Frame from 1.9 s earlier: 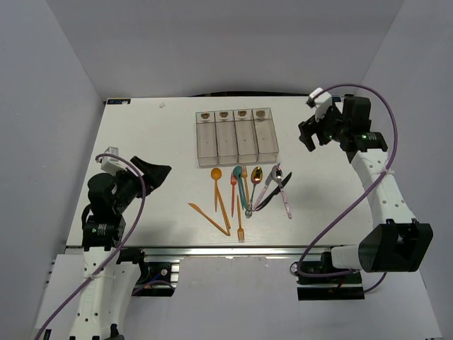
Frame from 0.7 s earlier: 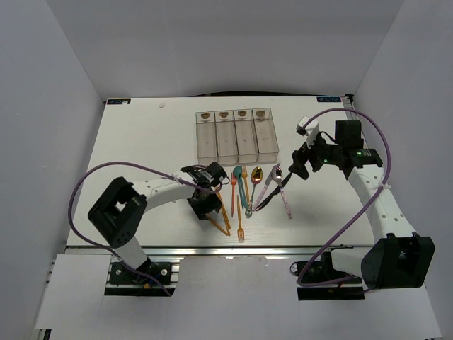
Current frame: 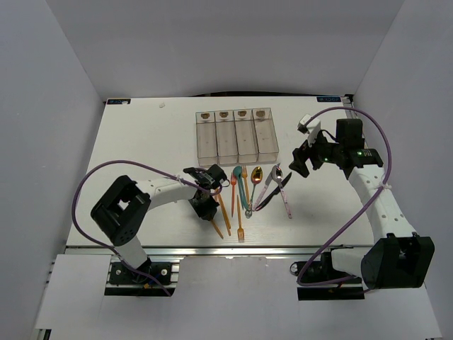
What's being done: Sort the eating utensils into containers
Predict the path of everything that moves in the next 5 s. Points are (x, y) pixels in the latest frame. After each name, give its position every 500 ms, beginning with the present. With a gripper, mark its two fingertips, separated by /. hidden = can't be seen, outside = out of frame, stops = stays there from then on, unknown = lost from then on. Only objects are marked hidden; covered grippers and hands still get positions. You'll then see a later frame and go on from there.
orange plastic knife: (210, 220) (205, 183) (200, 129) (209, 121) (206, 136) (202, 141) stops
robot's left gripper: (209, 218)/(210, 218) (204, 204)/(204, 204) (197, 116)/(197, 116) (208, 120)/(208, 120) (203, 139)/(212, 140) (196, 127)/(213, 126) (178, 172)/(195, 169) (170, 195)/(186, 188) (171, 197)/(187, 189) (174, 196)/(189, 188) (178, 194)/(193, 187)
robot's right gripper: (290, 166)/(303, 149) (290, 165)/(304, 149) (290, 164)/(303, 148) (289, 168)/(302, 152) (287, 171)/(300, 156) (282, 182)/(292, 168) (281, 198)/(276, 187) (275, 204)/(267, 194) (274, 201)/(269, 194) (272, 199)/(271, 197) (270, 191)/(269, 189)

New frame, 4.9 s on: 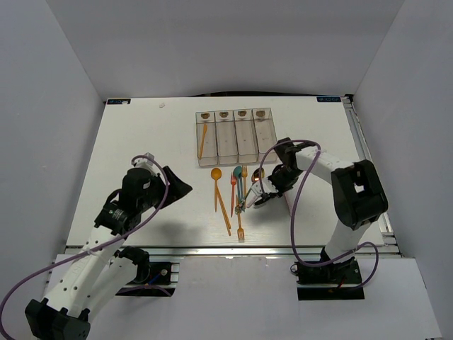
black knife: (275, 193) (267, 192) (261, 188) (253, 176) (228, 140) (222, 125) (224, 131) (220, 136) (214, 140) (207, 143) (206, 144)
pink-handled silver spoon: (285, 192) (289, 184) (292, 179) stops
robot's left gripper: (175, 195)/(191, 187) (190, 196)/(203, 189) (218, 200)/(230, 196) (197, 184)/(212, 179) (171, 199)/(186, 190) (165, 205)/(180, 195) (163, 206)/(179, 196) (163, 207)/(178, 196) (163, 207)/(177, 196) (163, 206)/(178, 195) (174, 196)/(189, 187)
robot's right gripper: (273, 196)/(271, 194) (264, 190)/(262, 187) (255, 195)/(253, 193) (250, 178)/(248, 176) (220, 143)/(219, 141) (218, 132)/(216, 131) (219, 143)/(217, 142) (216, 145)/(214, 143) (216, 148)/(209, 143) (214, 143)/(207, 138) (236, 120)/(236, 119)

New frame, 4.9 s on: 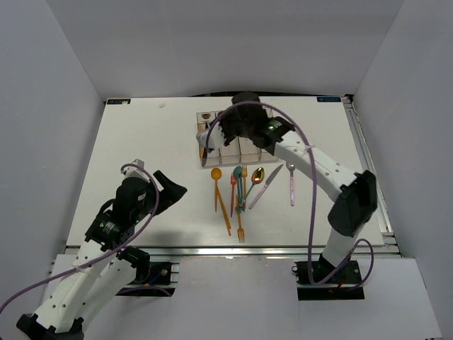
pink-handled silver knife: (265, 187) (265, 187) (265, 187) (265, 186) (265, 184) (266, 183) (273, 175) (228, 134) (214, 130) (214, 135) (214, 135)
robot's left gripper: (170, 198)/(185, 189) (183, 192)/(198, 184) (219, 189)/(231, 186) (262, 188)/(273, 192) (258, 187)/(268, 192) (261, 189)/(263, 190) (268, 184)/(270, 185) (223, 141)/(225, 141) (213, 137)/(215, 136) (208, 141)/(216, 139) (204, 130)/(215, 128)
robot's right gripper: (222, 119)/(220, 114) (267, 180)/(275, 172) (273, 178)/(281, 171) (302, 158)/(309, 152) (301, 159)/(307, 153) (300, 162)/(306, 156) (300, 162)/(306, 156) (300, 162)/(306, 157) (299, 162)/(305, 157) (299, 163)/(304, 157) (297, 167)/(304, 161)

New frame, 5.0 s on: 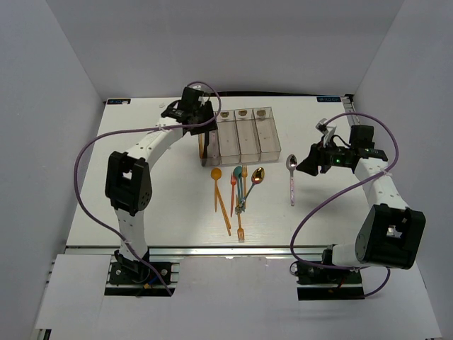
pink-handled silver knife: (214, 135) (214, 135) (214, 135) (212, 135) (209, 137) (209, 143) stops
robot's left gripper: (204, 130)/(215, 128) (207, 140)/(215, 138) (208, 141)/(215, 140) (211, 145)/(215, 145) (208, 143)/(211, 143) (207, 140)/(212, 141) (204, 139)/(212, 140) (195, 136)/(209, 135) (171, 172)/(188, 166) (168, 195)/(183, 186) (169, 194)/(183, 185)
robot's right gripper: (297, 167)/(304, 161) (297, 168)/(304, 163) (296, 169)/(304, 164) (296, 169)/(304, 163) (296, 169)/(304, 163) (296, 169)/(304, 163) (296, 169)/(304, 163) (294, 173)/(302, 168) (290, 187)/(304, 183) (295, 184)/(301, 183) (305, 182)/(307, 181)

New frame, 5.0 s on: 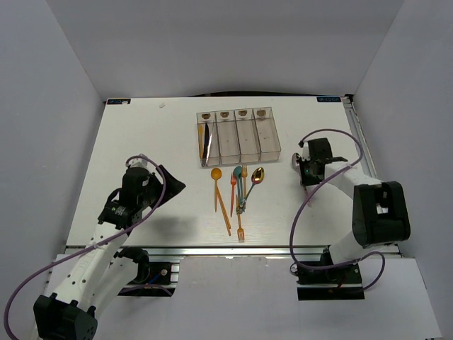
pink-handled silver spoon: (302, 178) (271, 144) (221, 129) (223, 124) (228, 136) (231, 142) stops
shiny gold spoon: (250, 188) (250, 188) (250, 188) (250, 188) (250, 188) (250, 188) (250, 188) (250, 188) (251, 188) (251, 188) (255, 170)
robot's left gripper: (169, 194)/(183, 185) (170, 194)/(185, 184) (171, 195)/(185, 185) (171, 198)/(185, 188) (173, 199)/(187, 190) (205, 194)/(210, 193) (248, 191)/(255, 192) (249, 181)/(257, 183) (250, 186)/(254, 188) (252, 188)/(252, 188) (259, 176)/(259, 176)
robot's right gripper: (303, 183)/(305, 183) (272, 150)/(274, 149) (222, 136)/(223, 136) (225, 132)/(226, 131) (226, 131)/(231, 129) (244, 131)/(248, 123) (287, 167)/(292, 159) (290, 168)/(296, 162) (292, 168)/(297, 162) stops

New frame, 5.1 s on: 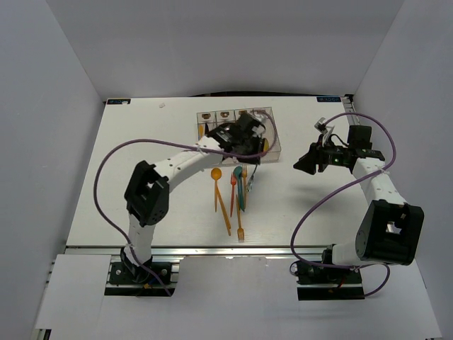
shiny gold spoon: (257, 164) (236, 116) (234, 128) (228, 139) stops
teal plastic spoon: (239, 186) (239, 186) (239, 186) (239, 186) (239, 186) (239, 186) (239, 186) (239, 186) (240, 186) (238, 183) (225, 142)
orange plastic fork: (239, 220) (239, 220) (239, 220) (239, 220) (239, 220) (239, 220) (239, 220) (240, 219) (254, 218) (263, 217) (263, 217)
robot's left gripper: (257, 161)/(257, 161) (236, 114)/(236, 114) (233, 126)/(233, 126) (229, 128)/(233, 127) (218, 124)/(221, 123) (183, 163)/(186, 162) (175, 196)/(178, 194) (176, 198)/(178, 196) (176, 198)/(178, 196) (176, 198)/(179, 196) (180, 197)/(183, 195)
robot's right gripper: (294, 165)/(299, 160) (294, 164)/(300, 158) (293, 166)/(298, 161) (292, 172)/(297, 166) (276, 185)/(280, 178) (250, 191)/(258, 185) (236, 184)/(242, 179) (236, 182)/(240, 179) (237, 182)/(238, 181) (236, 179)/(236, 178) (223, 138)/(223, 137)

